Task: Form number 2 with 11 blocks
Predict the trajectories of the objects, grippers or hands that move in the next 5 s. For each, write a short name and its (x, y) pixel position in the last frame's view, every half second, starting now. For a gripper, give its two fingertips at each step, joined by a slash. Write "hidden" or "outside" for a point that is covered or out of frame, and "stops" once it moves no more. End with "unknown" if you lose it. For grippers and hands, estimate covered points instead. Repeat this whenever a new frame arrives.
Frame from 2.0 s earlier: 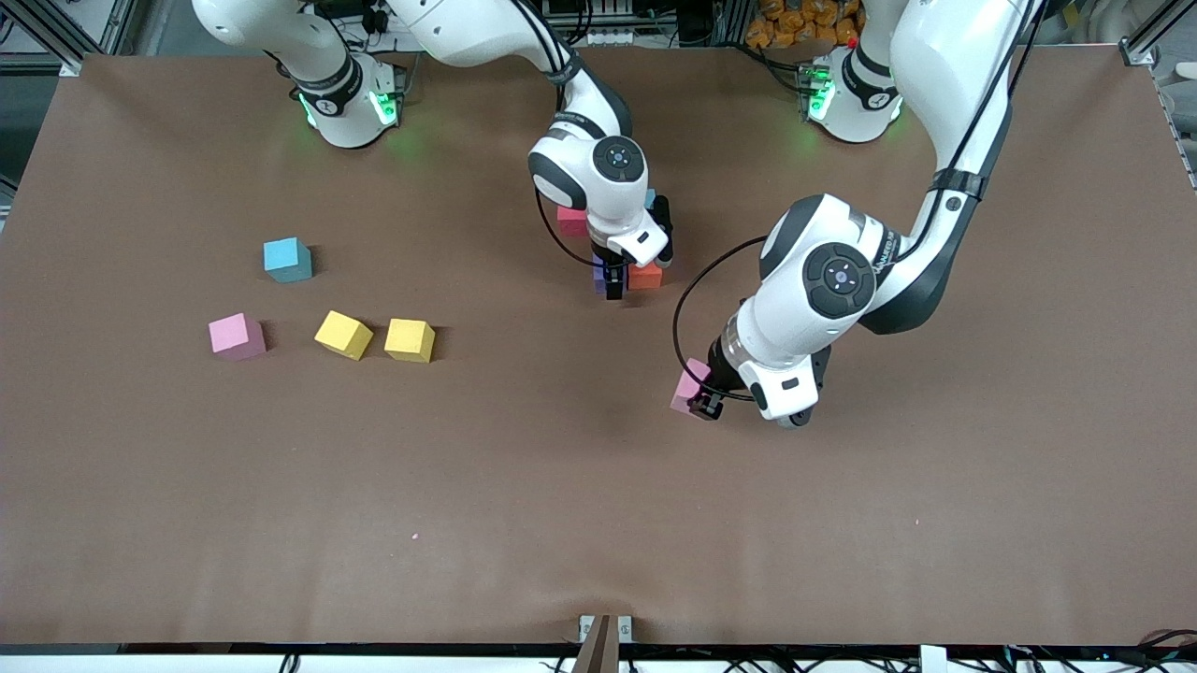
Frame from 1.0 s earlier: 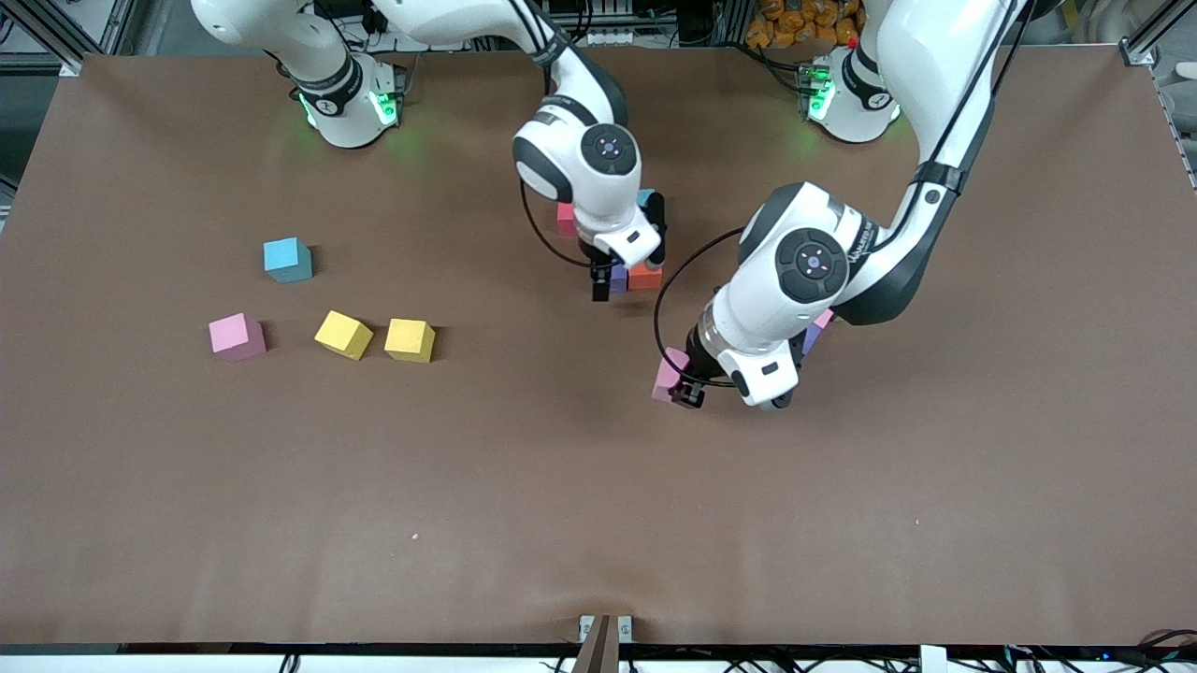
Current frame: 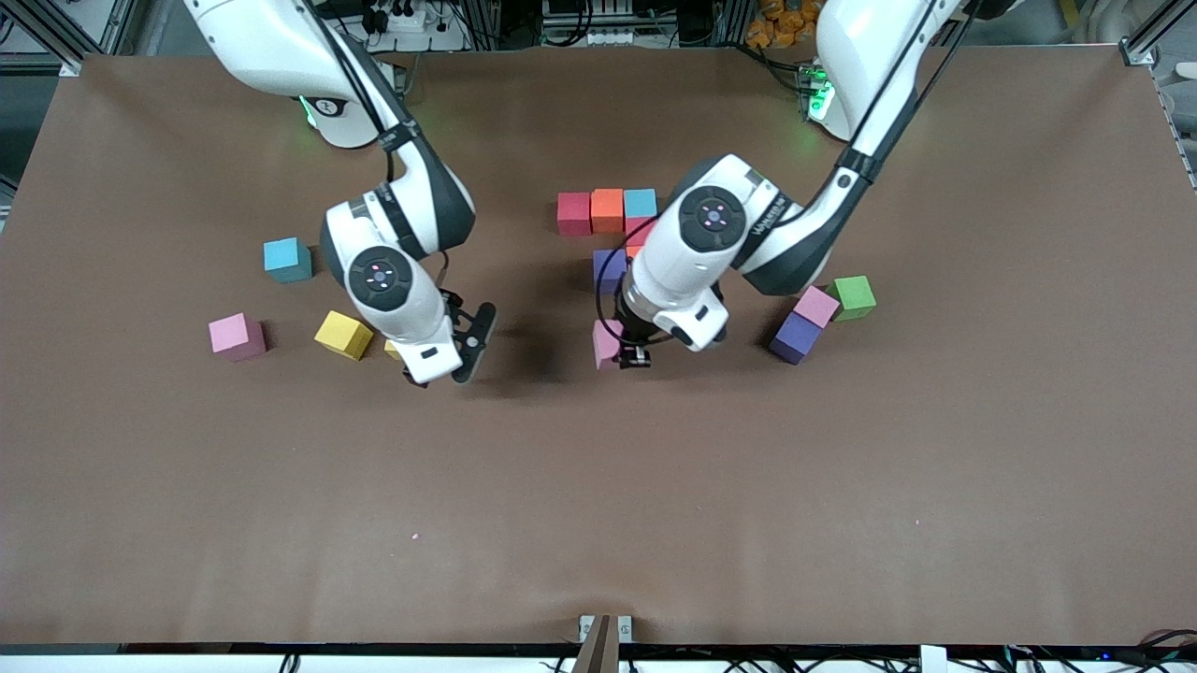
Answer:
pink block: (610, 344) (584, 302) (569, 275) stops
yellow block: (410, 340) (410, 340) (410, 340) (410, 340) (410, 340) (410, 340) (410, 343) (413, 350) (420, 355) (422, 355) (440, 347)
robot's left gripper: (618, 359)/(615, 328) (586, 313)/(581, 284) (571, 285)/(570, 258) (567, 276)/(568, 250) (572, 277)/(573, 251) (572, 279)/(572, 254) (574, 280)/(574, 255) (576, 282)/(577, 257) (577, 288)/(578, 251) stops
robot's right gripper: (431, 372)/(452, 325) (415, 358)/(432, 312) (407, 356)/(420, 311) (404, 358)/(415, 312) (400, 361)/(411, 316) (402, 363)/(413, 318) (404, 359)/(412, 328) (404, 368)/(411, 341) (410, 371)/(421, 345) (407, 368)/(425, 345) (429, 349)/(453, 333)

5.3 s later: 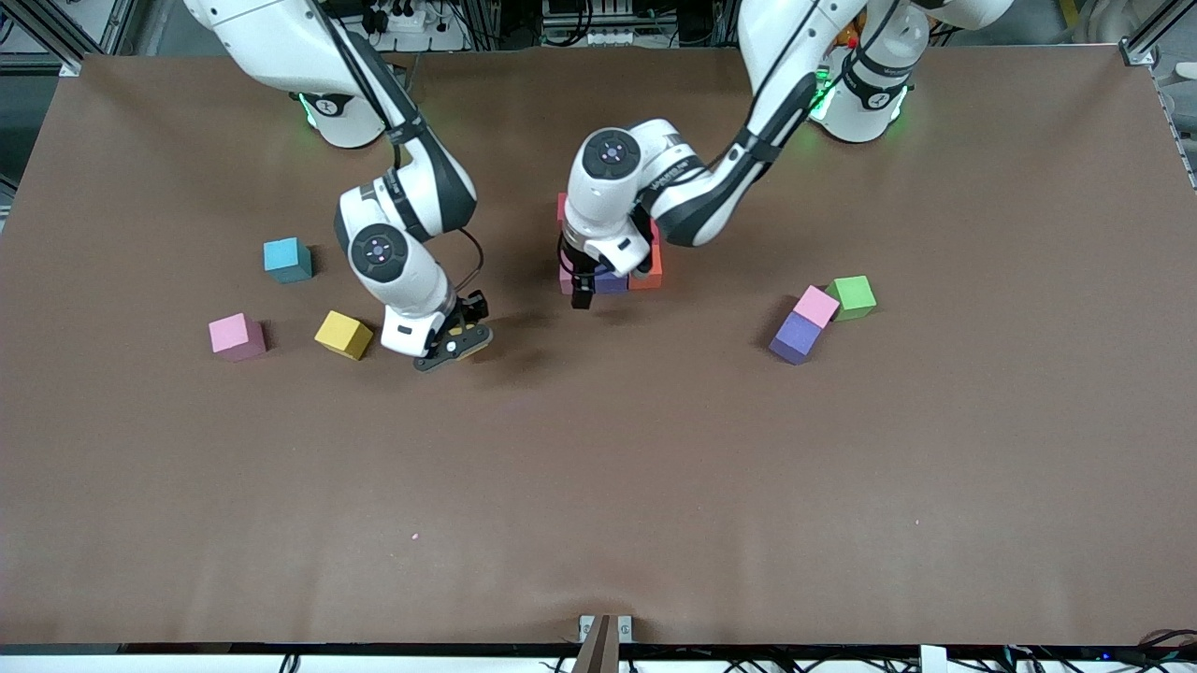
yellow block: (455, 340) (495, 331) (534, 328) (561, 324) (572, 318) (575, 315) (577, 313) stops
robot's left gripper: (576, 302)/(576, 257) (616, 342)/(624, 296) (645, 370)/(664, 327) (683, 373)/(721, 341) (730, 376)/(779, 364) (746, 361)/(798, 367) (768, 346)/(819, 363) (770, 333)/(815, 355) (777, 325)/(821, 348) (776, 324)/(820, 347) (777, 334)/(804, 347)
robot's right gripper: (447, 340)/(473, 327) (487, 328)/(515, 320) (523, 323)/(551, 320) (549, 319)/(577, 315) (556, 313)/(583, 310) (559, 309)/(587, 307) (561, 308)/(588, 306) (567, 306)/(595, 303) (565, 307)/(592, 304) (564, 307)/(592, 304) (551, 306)/(597, 302)

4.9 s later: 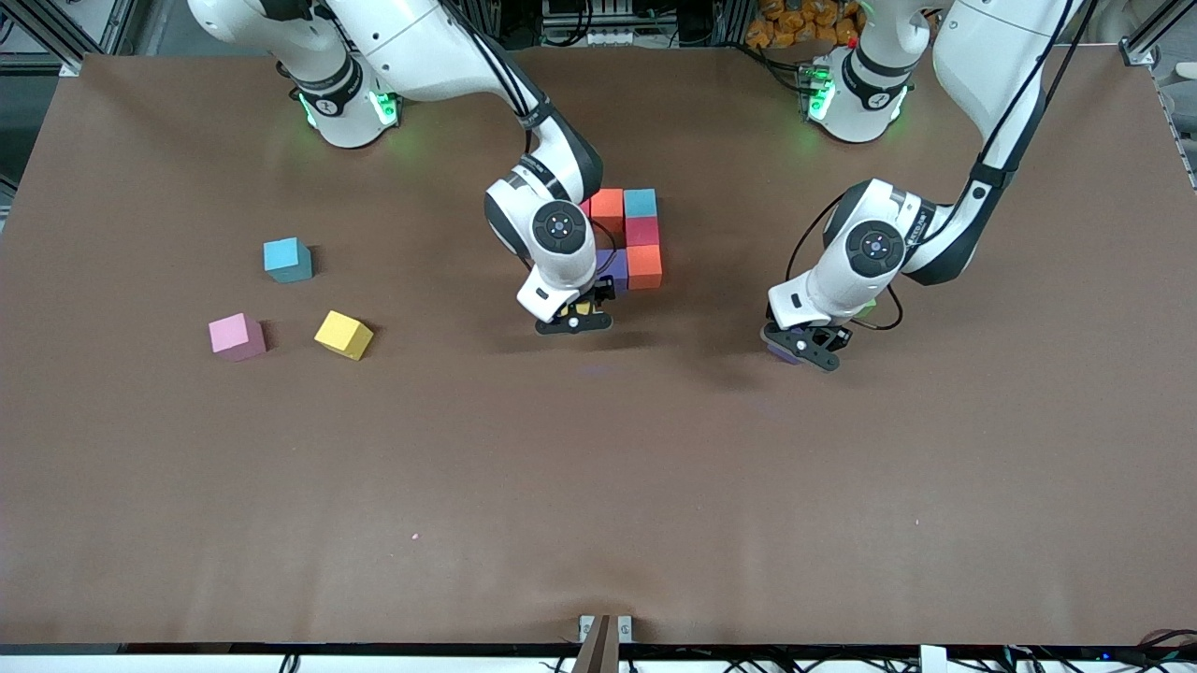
purple block: (787, 340) (768, 347) (753, 351) (716, 358) (679, 362) (648, 359) (616, 355) (596, 352) (590, 347) (584, 343) (579, 339)
robot's left gripper: (777, 330)/(809, 346) (756, 341)/(783, 351) (737, 343)/(767, 351) (694, 351)/(725, 358) (644, 361)/(674, 365) (608, 354)/(637, 357) (587, 355)/(615, 357) (577, 346)/(605, 347) (574, 344)/(601, 343) (571, 343)/(599, 342) (564, 341)/(592, 339)
robot's right gripper: (553, 306)/(596, 302) (555, 309)/(602, 304) (522, 314)/(572, 310) (449, 323)/(497, 308) (370, 328)/(415, 306) (342, 323)/(383, 293) (327, 341)/(362, 305) (322, 352)/(353, 313) (326, 354)/(356, 317) (323, 352)/(351, 318) (333, 351)/(352, 328)

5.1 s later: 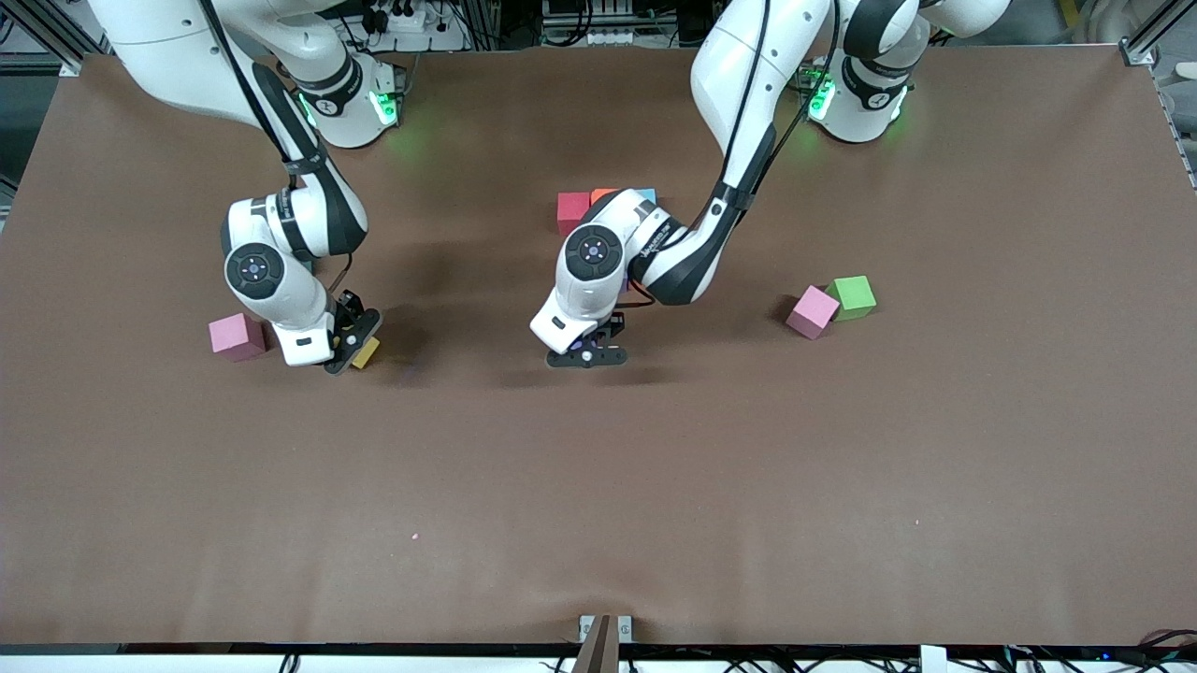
yellow block: (352, 344) (366, 348) (381, 352) (406, 354) (478, 348) (549, 341) (598, 332) (614, 330) stops
robot's left gripper: (564, 340)/(591, 339) (561, 338)/(591, 336) (554, 339)/(602, 337) (567, 335)/(621, 331) (673, 336)/(731, 337) (781, 323)/(838, 332) (795, 313)/(848, 325) (792, 305)/(843, 318) (790, 302)/(840, 314) (782, 298)/(831, 313) (784, 294)/(829, 316)
robot's right gripper: (334, 352)/(352, 329) (341, 361)/(358, 337) (351, 363)/(366, 340) (382, 366)/(395, 341) (452, 362)/(460, 335) (539, 352)/(543, 324) (590, 343)/(591, 316) (602, 343)/(603, 316) (605, 347)/(605, 321) stops

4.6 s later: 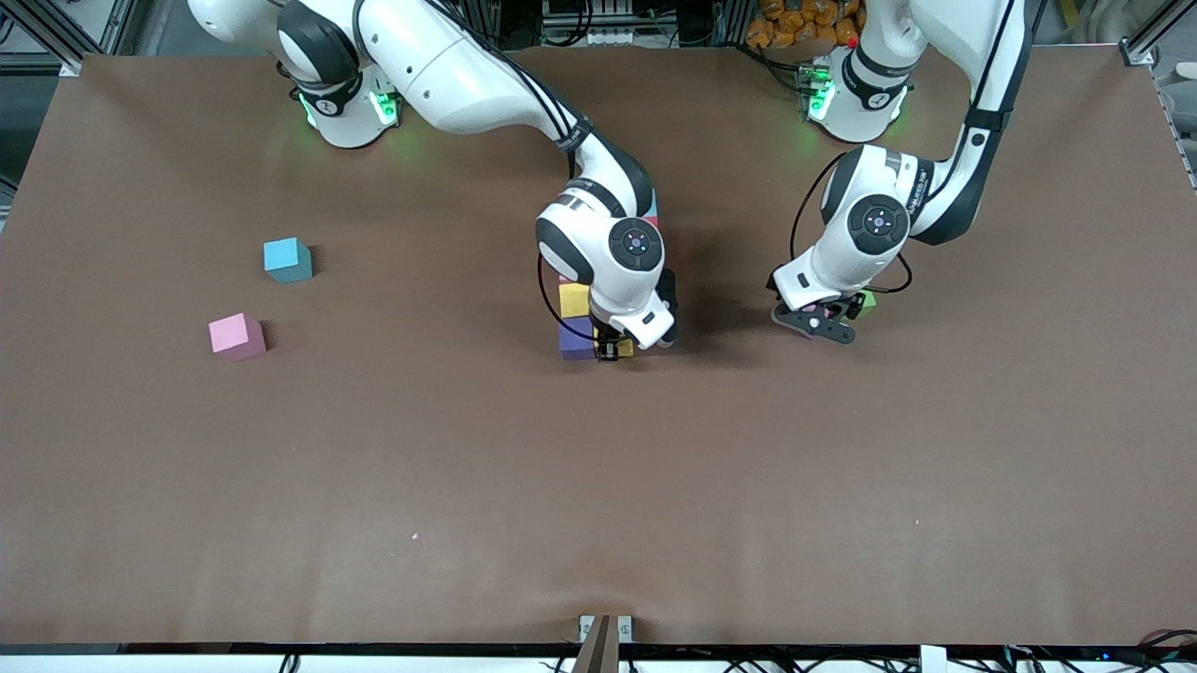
pink block: (812, 312) (812, 312) (812, 312) (812, 312) (812, 312) (812, 312) (802, 321) (768, 337) (724, 350) (690, 352) (667, 346)
robot's left gripper: (781, 298)/(828, 314) (784, 294)/(829, 316) (792, 295)/(835, 320) (796, 297)/(839, 323) (795, 299)/(837, 324) (796, 302)/(831, 323) (798, 309)/(823, 324) (756, 325)/(779, 343) (720, 341)/(738, 364) (684, 334)/(697, 360) (667, 333)/(676, 359)
robot's right gripper: (602, 352)/(602, 326) (603, 353)/(603, 328) (603, 355)/(603, 329) (604, 360)/(604, 320) (609, 365)/(609, 319) (601, 357)/(604, 310) (558, 372)/(570, 322) (471, 410)/(496, 357) (348, 446)/(397, 401) (271, 429)/(334, 408) (255, 407)/(315, 395)

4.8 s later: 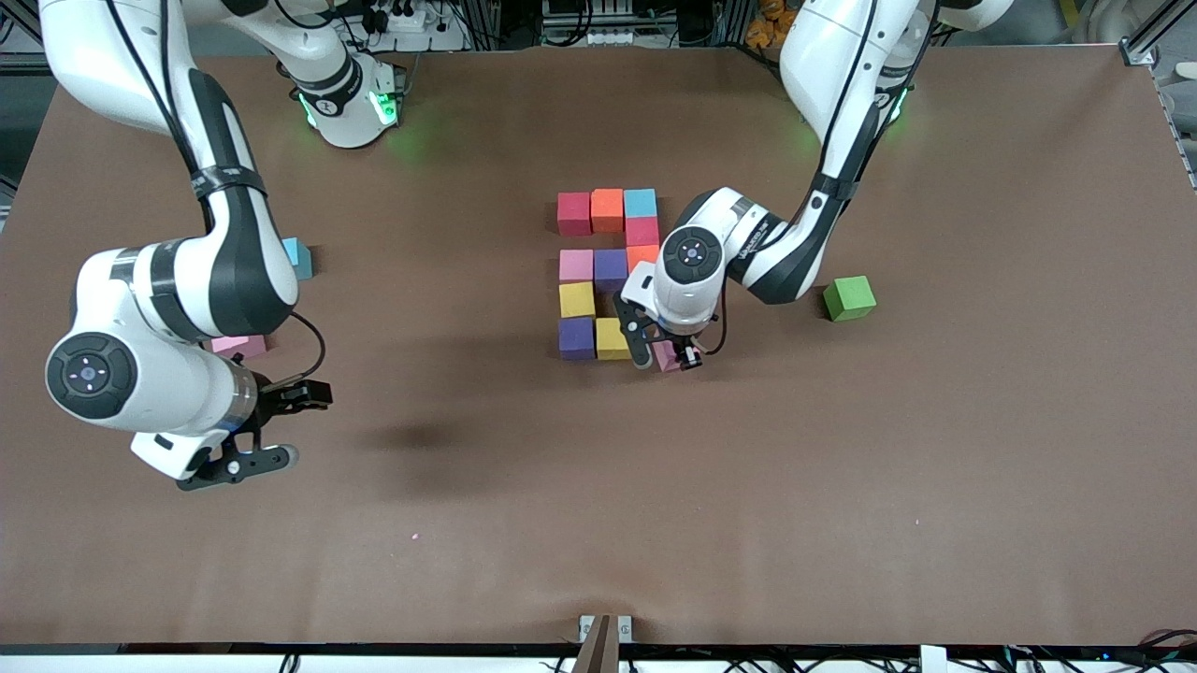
pink block: (670, 348) (664, 343) (660, 340) (658, 339) stops
robot's left gripper: (671, 333)/(681, 359) (659, 326)/(667, 352) (659, 325)/(666, 352) (656, 324)/(661, 350) (654, 323)/(659, 350) (650, 324)/(655, 351) (649, 324)/(653, 350) (645, 311)/(652, 355) (650, 303)/(657, 348) (657, 292)/(666, 340) (708, 301)/(729, 353)
robot's right gripper: (259, 418)/(321, 403) (256, 362)/(315, 350) (224, 319)/(285, 310) (150, 289)/(218, 282) (119, 276)/(190, 270) (90, 253)/(162, 252) (81, 255)/(158, 252) (75, 264)/(155, 258) (80, 261)/(159, 255) stops

